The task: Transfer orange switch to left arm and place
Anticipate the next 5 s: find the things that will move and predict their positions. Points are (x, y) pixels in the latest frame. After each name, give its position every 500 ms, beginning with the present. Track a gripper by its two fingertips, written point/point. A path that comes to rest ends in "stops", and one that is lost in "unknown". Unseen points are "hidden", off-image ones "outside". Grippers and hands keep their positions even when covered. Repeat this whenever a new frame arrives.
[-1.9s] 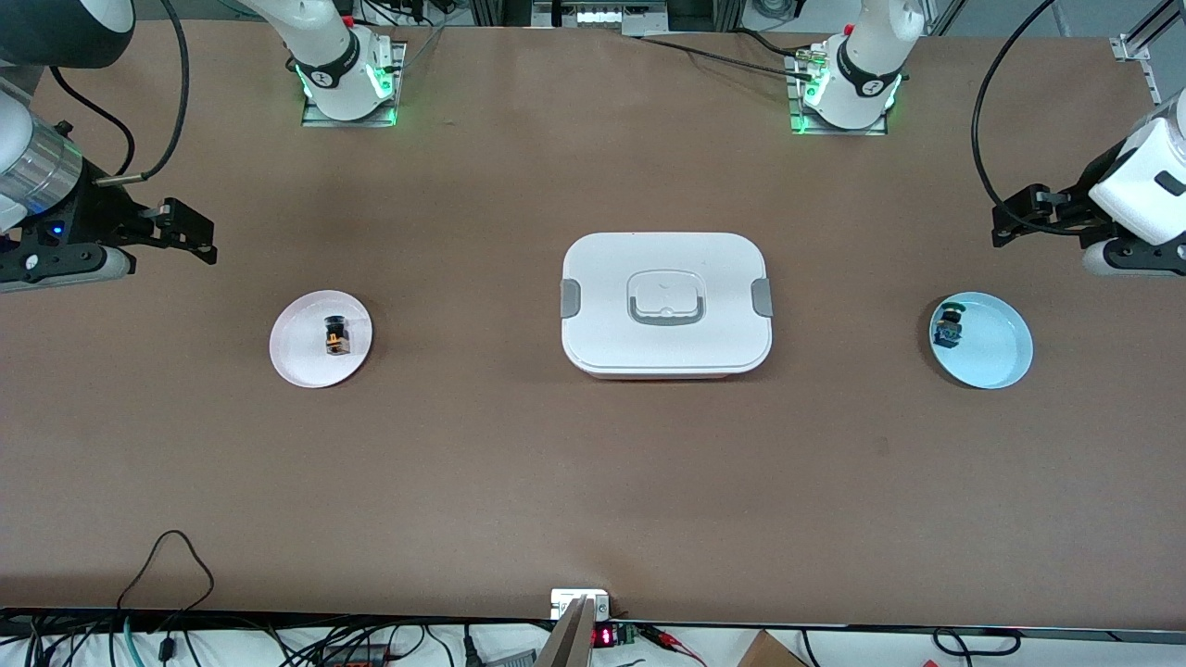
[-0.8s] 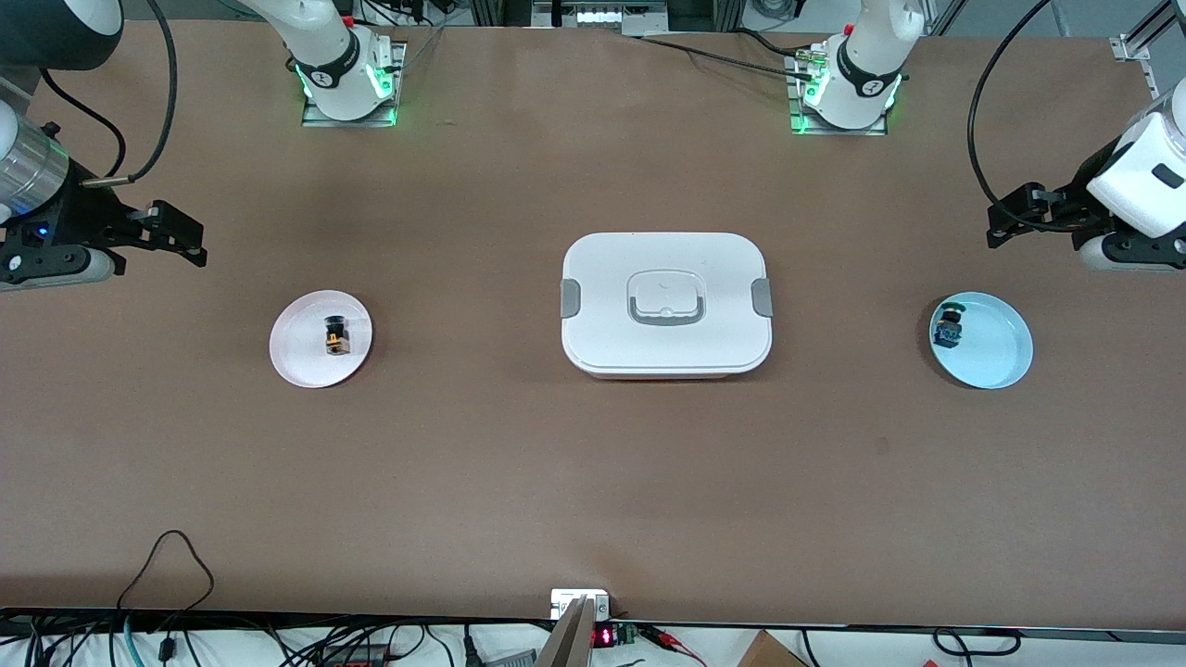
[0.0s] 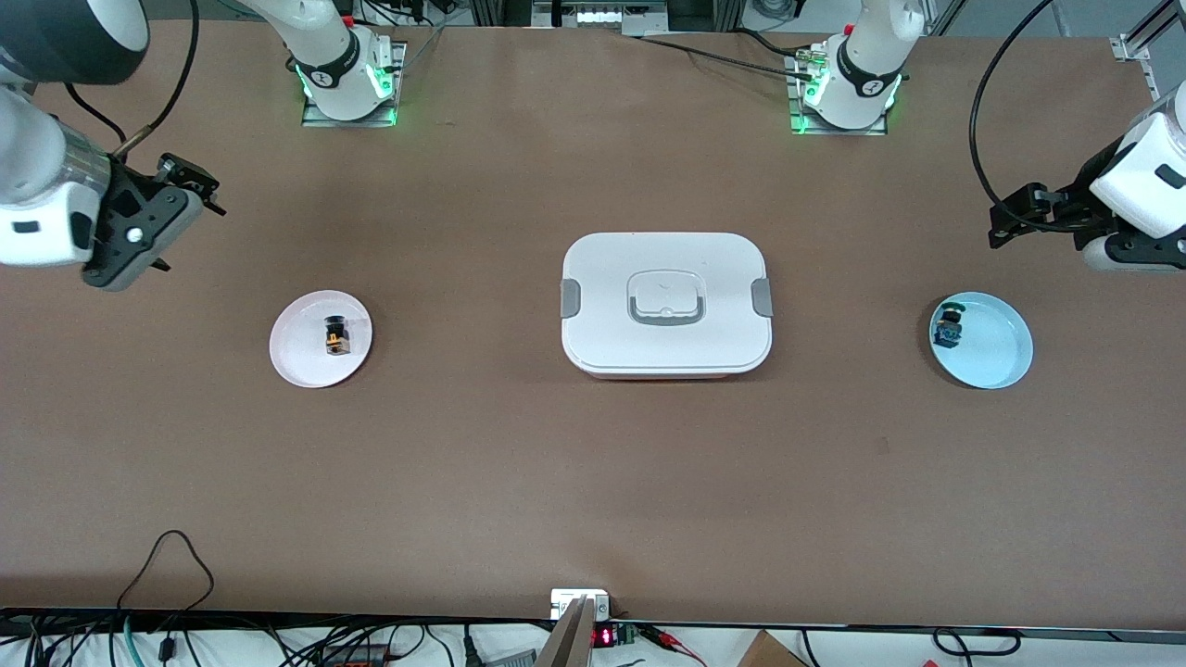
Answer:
orange and black switch: (335, 335) (335, 335) (335, 335) (335, 335) (335, 335) (335, 335) (335, 335) (335, 335) (335, 335) (341, 342) (422, 323)
robot's right gripper: (167, 264)/(217, 213) (268, 315)/(281, 260) (308, 342)/(303, 291) (325, 350)/(318, 304) (330, 350)/(322, 306) (329, 355)/(322, 311) (335, 355)/(329, 312) (336, 357)/(330, 313) (338, 354)/(333, 322) (342, 357)/(337, 324) (384, 347)/(380, 308)

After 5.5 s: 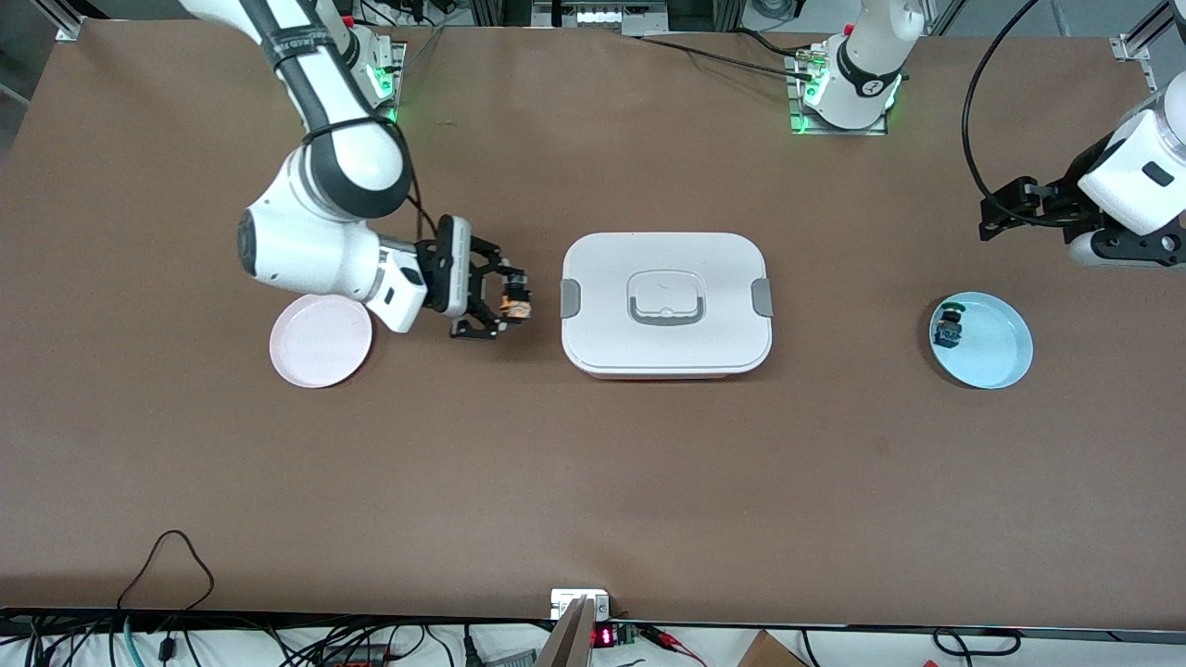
orange and black switch: (517, 300) (610, 263) (677, 227) (692, 220) (701, 213) (702, 211) (702, 211) (712, 214) (752, 227) (792, 240) (846, 257)
robot's left gripper: (984, 233)/(1060, 236) (928, 209)/(992, 219) (868, 194)/(904, 211) (826, 194)/(826, 215) (777, 209)/(767, 230) (722, 200)/(714, 216) (704, 196)/(698, 206) (701, 199)/(697, 205) (709, 208)/(705, 214) (763, 224)/(767, 234) (839, 243)/(850, 255)
robot's right gripper: (518, 321)/(519, 278) (611, 287)/(617, 241) (678, 251)/(690, 200) (692, 246)/(706, 192) (701, 239)/(714, 186) (704, 236)/(718, 182) (704, 236)/(717, 182) (704, 236)/(718, 183) (683, 258)/(702, 187) (631, 292)/(647, 216) (478, 324)/(480, 248)

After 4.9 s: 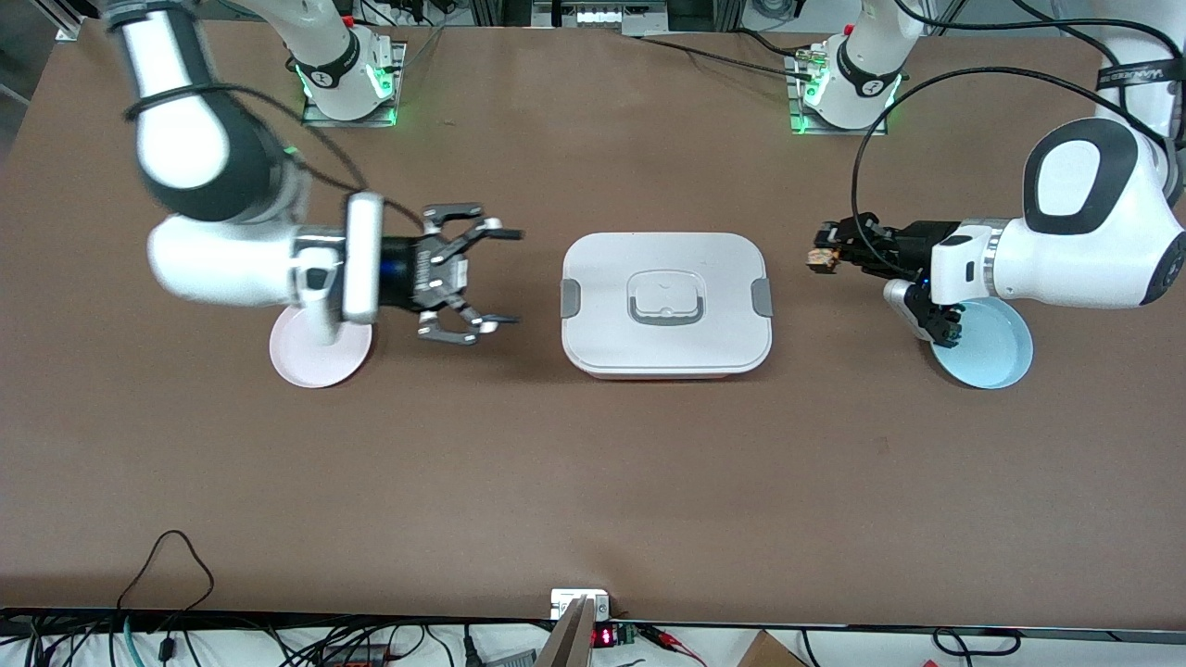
orange and black switch: (825, 250) (929, 283) hidden (1010, 337) (1002, 340) stops
robot's left gripper: (820, 239)/(830, 251) (932, 269)/(947, 285) (1006, 291)/(1016, 310) (1019, 321)/(1025, 340) (1001, 330)/(1005, 347) (994, 334)/(999, 351) (1006, 321)/(1012, 364) (1038, 296)/(1047, 349) (1028, 267)/(1057, 320) (1025, 246)/(1081, 289) (998, 260)/(1078, 265)
robot's right gripper: (522, 316)/(525, 239) (311, 322)/(318, 251) (192, 293)/(224, 229) (170, 260)/(233, 220) (141, 271)/(216, 253) (136, 268)/(211, 252) (133, 247)/(207, 231) (127, 257)/(201, 240) (131, 263)/(206, 244) stops

